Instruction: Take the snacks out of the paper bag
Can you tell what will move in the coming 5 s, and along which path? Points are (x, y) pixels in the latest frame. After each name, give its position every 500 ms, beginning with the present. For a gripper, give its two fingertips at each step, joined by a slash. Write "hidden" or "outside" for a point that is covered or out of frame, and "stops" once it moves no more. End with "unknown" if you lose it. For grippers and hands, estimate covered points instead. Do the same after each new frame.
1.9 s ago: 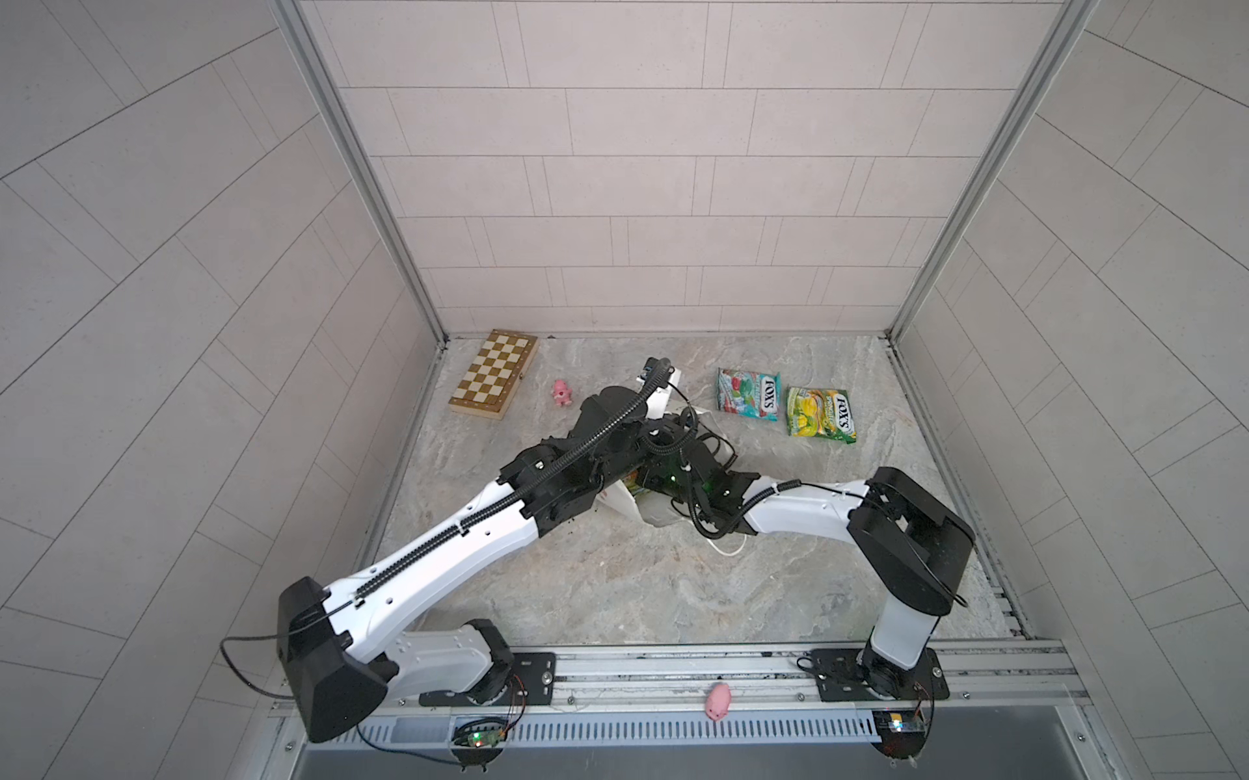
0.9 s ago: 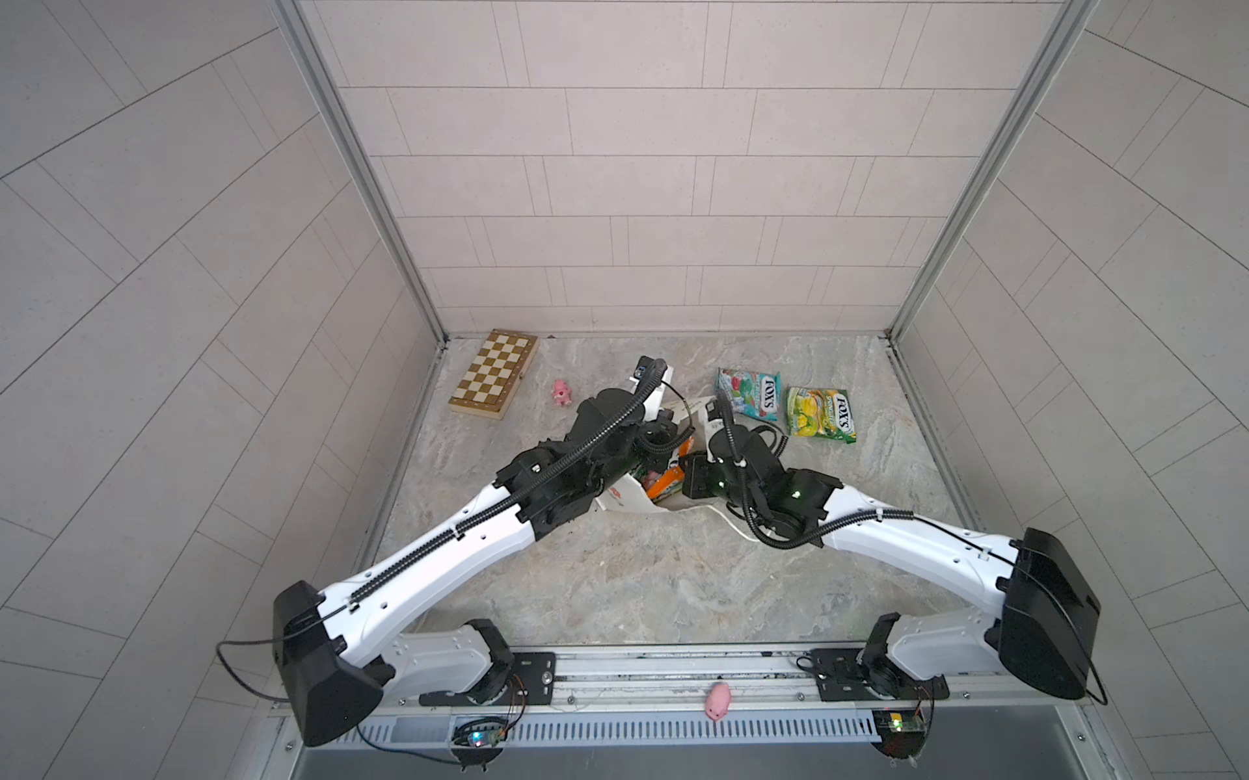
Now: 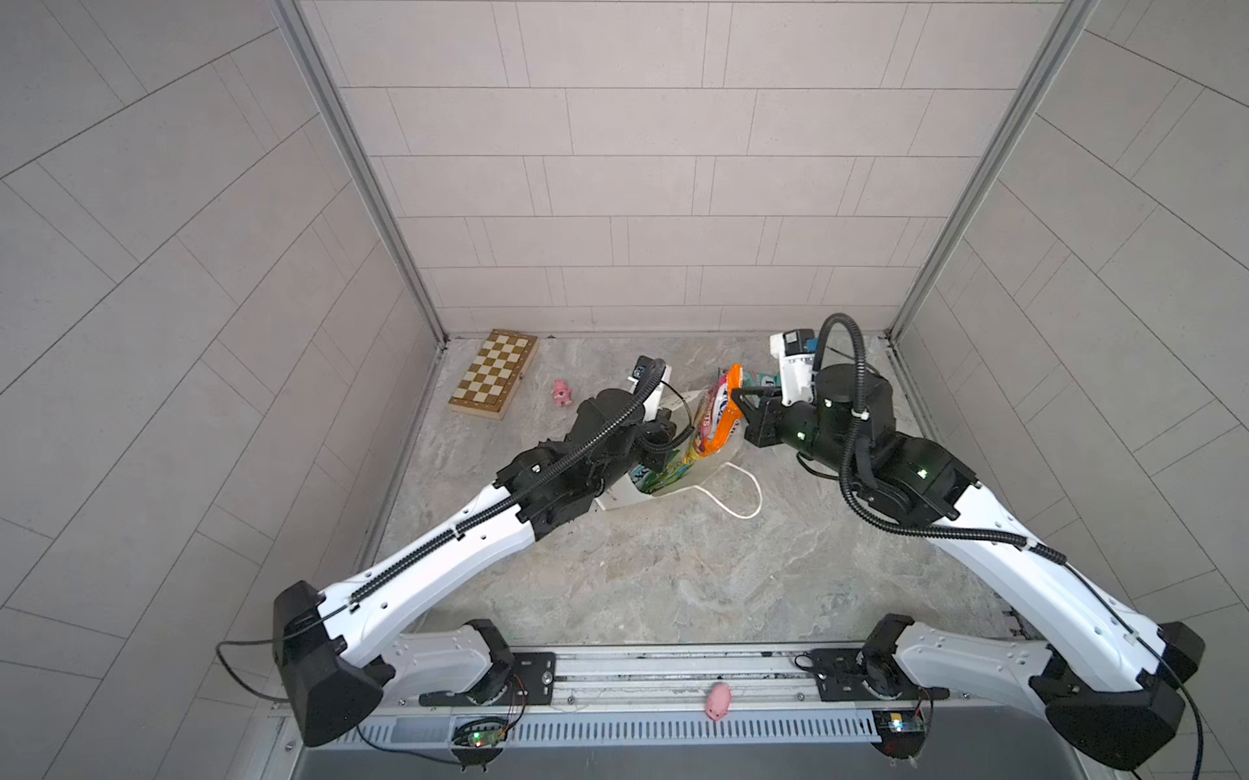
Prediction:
white paper bag: (669, 450) (669, 450) (669, 450) (669, 450) (669, 451) (669, 453) (665, 457) (661, 461) (637, 459) (620, 457) (617, 453)
orange snack packet: (716, 413) (798, 382) (789, 422) (756, 446) (749, 451) (757, 459) stops
teal snack packet: (648, 472) (648, 472) (648, 472) (648, 472) (648, 472) (648, 472) (642, 468) (636, 465) (618, 469) (606, 473) (605, 470)
green snack packet: (662, 472) (662, 472) (662, 472) (662, 472) (662, 472) (661, 472) (656, 474) (650, 475) (635, 481) stops
left gripper: (662, 448)/(669, 443) (662, 448)/(669, 443) (659, 448)/(667, 443) (658, 448)/(665, 443) (658, 448)/(665, 443) (657, 448)/(664, 442) (642, 443)/(650, 437) (627, 438)/(635, 433) (619, 416)/(627, 410) (608, 400)/(616, 394) (595, 393)/(603, 387)
right gripper: (732, 392)/(732, 398) (804, 357)/(804, 363) (799, 400)/(799, 405) (759, 421)/(759, 427) (756, 428)/(756, 435) (783, 443)/(785, 453) (760, 455)/(762, 466) (737, 466)/(739, 479) (696, 459)/(696, 474) (670, 428)/(669, 440) (689, 406)/(687, 415)

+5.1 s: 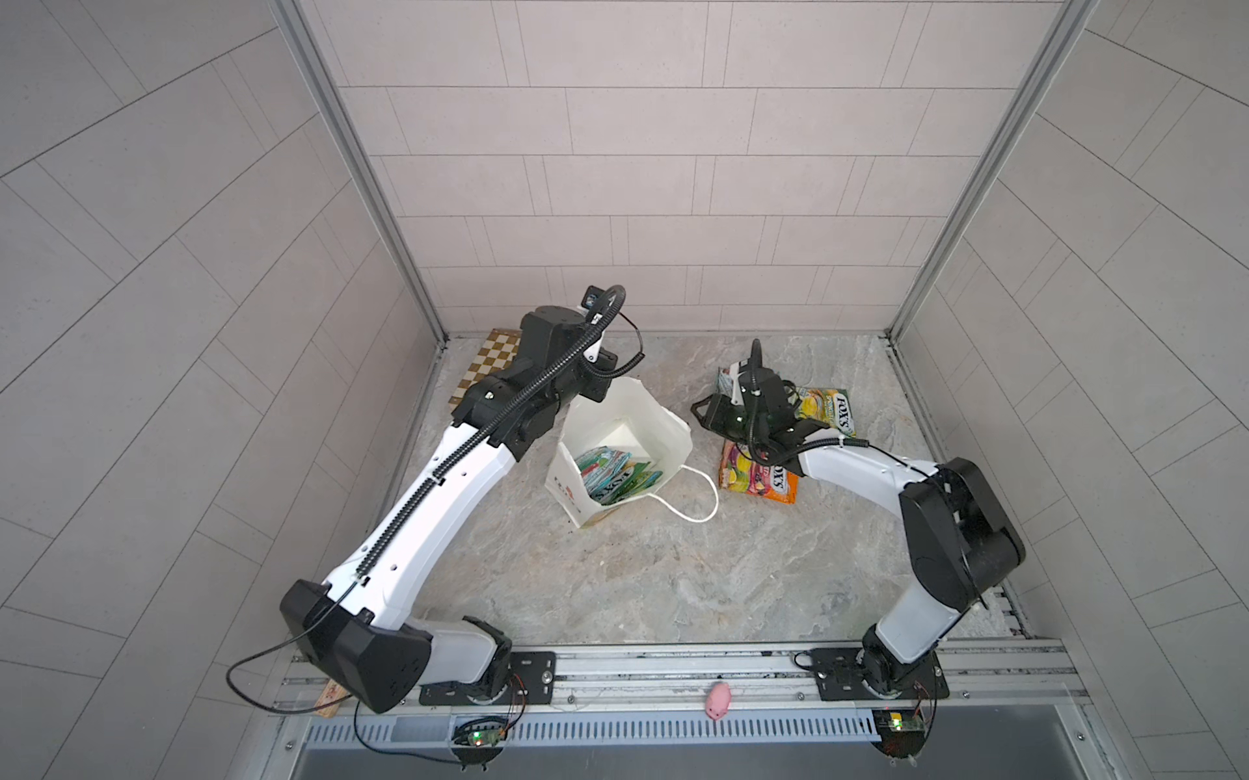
green snack packet: (626, 480) (626, 468) (618, 454) (616, 453) (619, 462) (620, 468) (619, 466) (618, 466) (616, 465) stops
left gripper: (593, 392)/(601, 386) (595, 386)/(602, 381) (601, 383)/(608, 378) (608, 394)/(616, 389) (616, 415)/(624, 409) (622, 430)/(630, 424) stops
right gripper: (693, 404)/(691, 411) (683, 442)/(683, 450) (654, 466)/(652, 475) (659, 466)/(657, 476) (688, 450)/(686, 460) (697, 446)/(695, 456) (640, 483)/(638, 493) (618, 475)/(617, 487) (605, 461)/(603, 480) (597, 456)/(596, 475) (592, 453)/(592, 469)

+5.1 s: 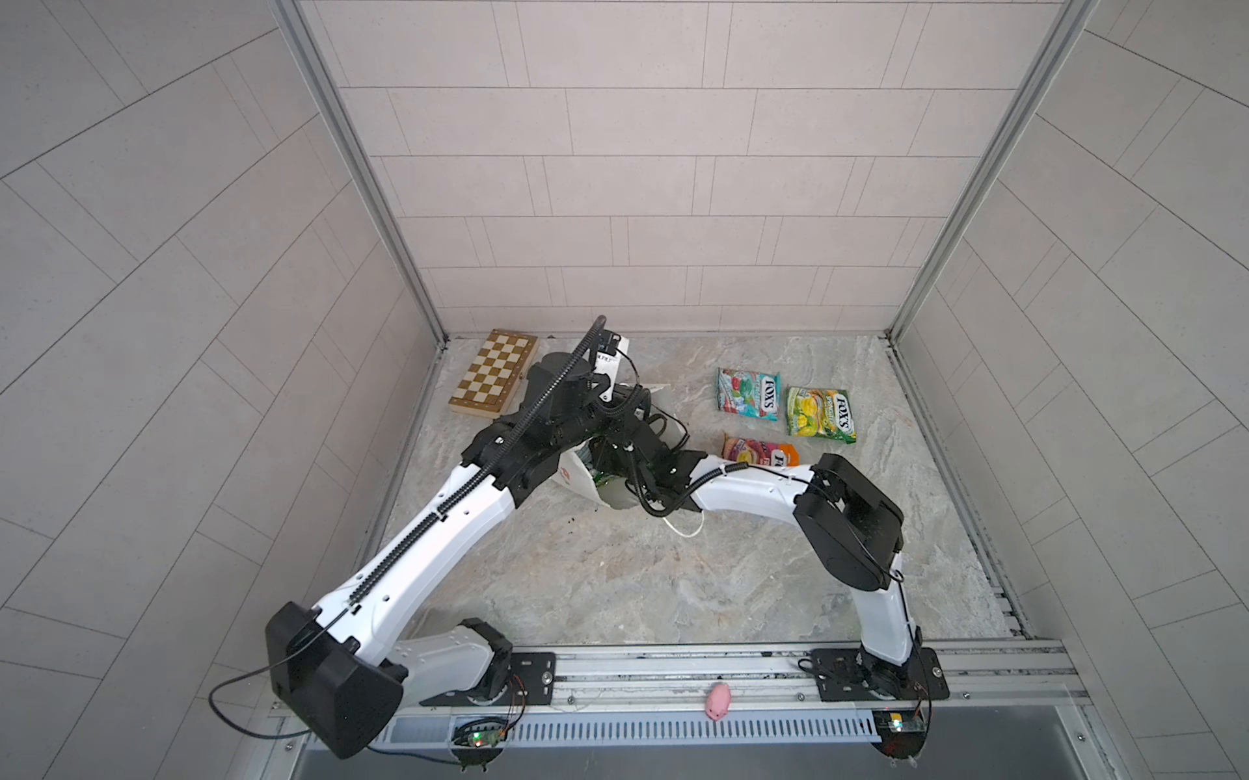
teal snack packet: hidden hidden (617, 466) (641, 458) (666, 453) (718, 446) (803, 442) (823, 463) (820, 472) (824, 476) (836, 481)
right gripper: (591, 452)/(591, 468) (593, 456)/(593, 464) (619, 458)/(619, 464) (645, 447)/(645, 453) (674, 438)/(674, 444) (725, 429)/(725, 435) (806, 427)/(806, 433) (830, 446)/(830, 452) (834, 455)/(834, 461) (841, 452)/(842, 462) (853, 441)/(855, 457)

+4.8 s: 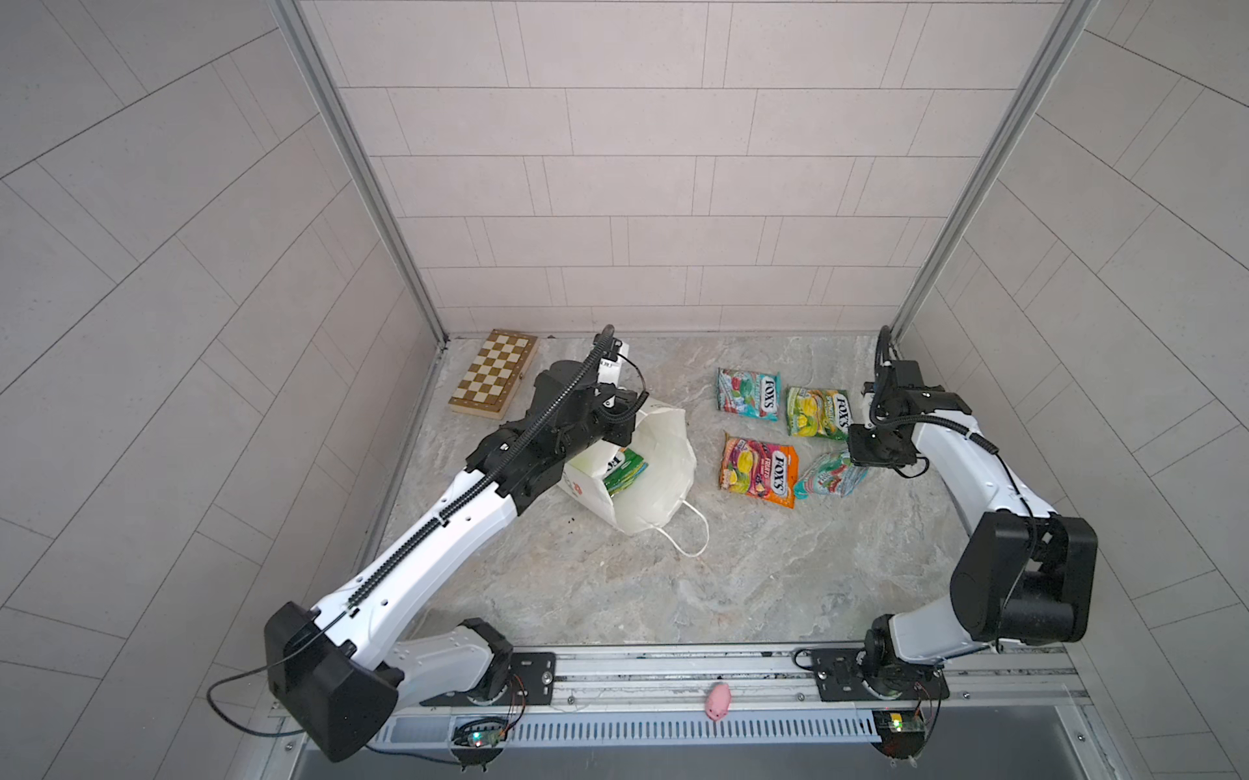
right gripper: (849, 445)/(851, 458) (858, 437)/(860, 455) (791, 449)/(791, 460) (704, 464)/(704, 474) (655, 487)/(655, 498) (639, 476)/(640, 490) (624, 465)/(625, 482) (612, 456)/(614, 474) stops

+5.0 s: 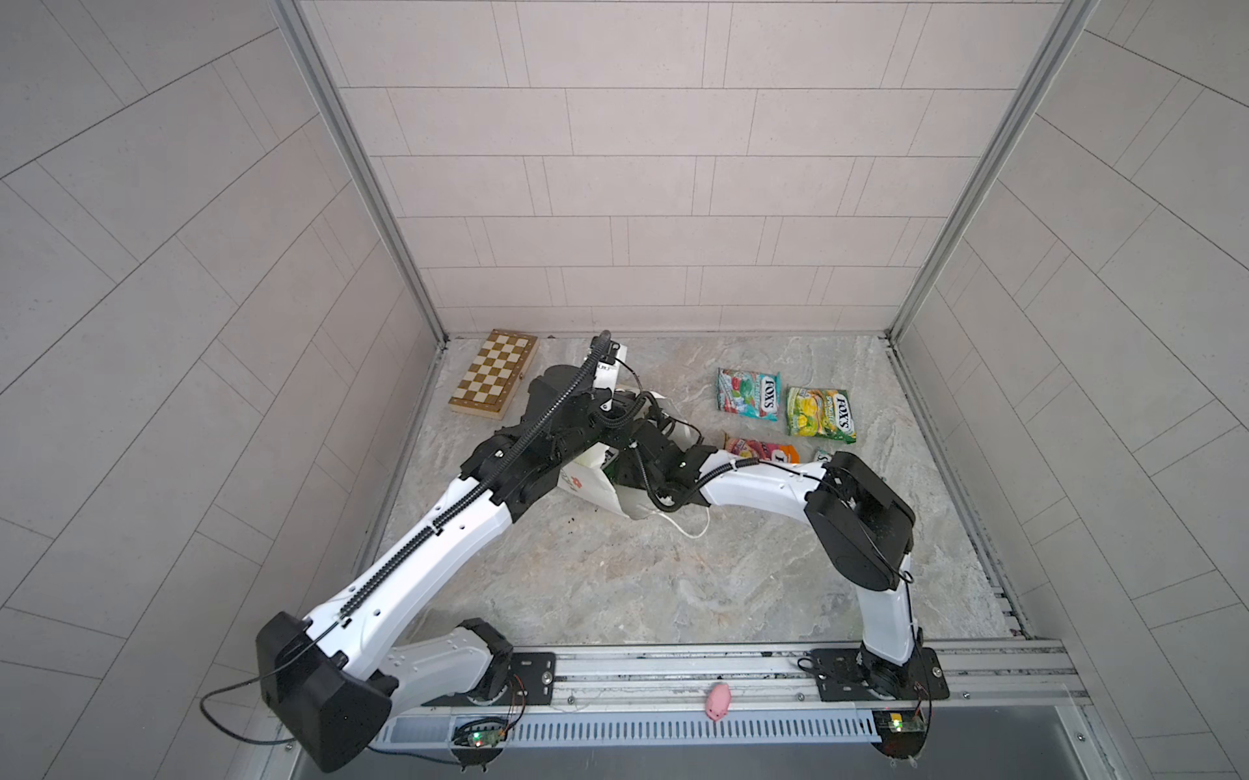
white paper bag: (626, 458) (626, 456) (628, 462) (631, 468) (632, 470) (632, 470) (631, 471) (626, 474) (601, 466) stops
green snack packet: (613, 462) (611, 460) (619, 464) (630, 469) (643, 473) (648, 470) (658, 473) (658, 486) (634, 476) stops
right gripper: (605, 458)/(607, 470) (603, 460)/(605, 466) (611, 467)/(613, 473) (634, 479)/(634, 485) (655, 480)/(655, 486) (662, 457)/(662, 463) (672, 439)/(671, 446) (683, 413)/(681, 421) (681, 448)/(685, 460) (654, 462)/(663, 478) (650, 459)/(659, 475)

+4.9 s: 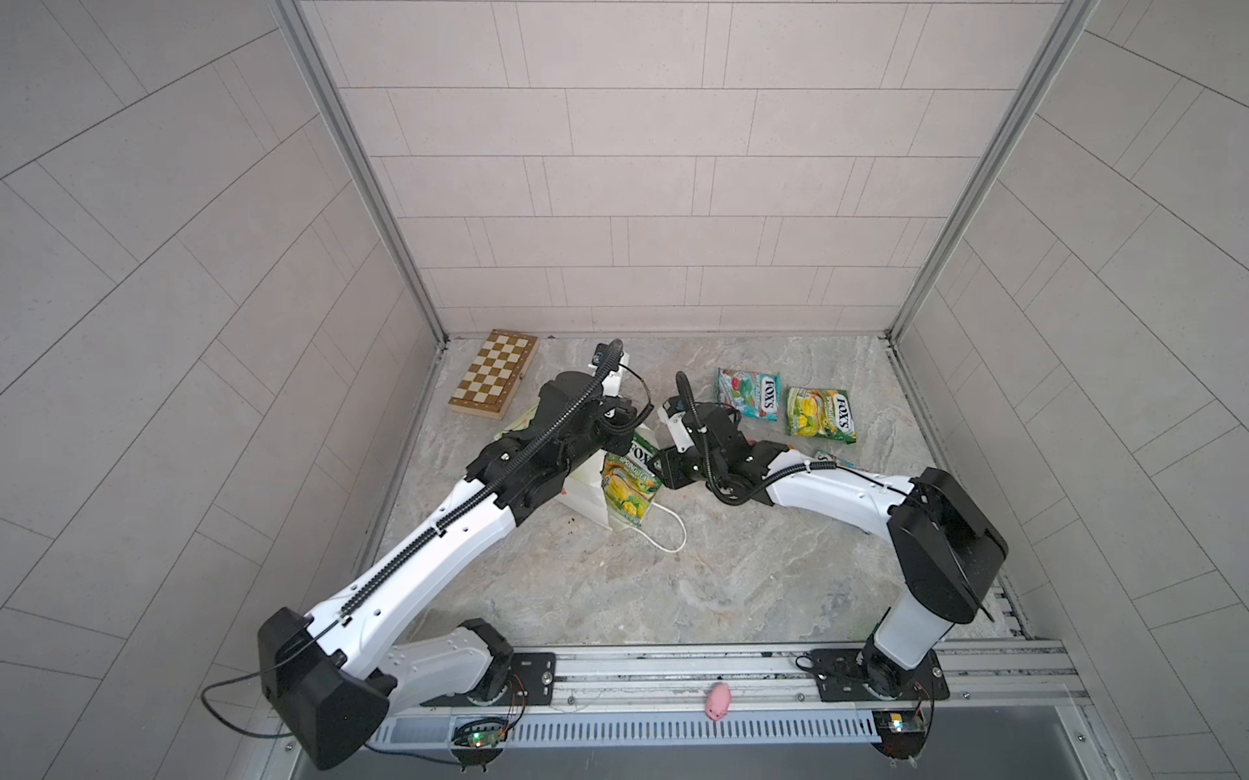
green snack packet: (634, 476) (636, 476) (658, 476) (707, 446) (715, 441) (680, 413) (666, 404) stops
right gripper: (648, 458)/(658, 476) (663, 464)/(665, 470) (681, 466)/(683, 472) (718, 439)/(720, 445) (716, 420)/(718, 426) (691, 390)/(693, 396) (695, 380)/(697, 388) (708, 394)/(711, 409) (715, 454)/(716, 466) (659, 486)/(659, 496) (621, 487)/(623, 499)

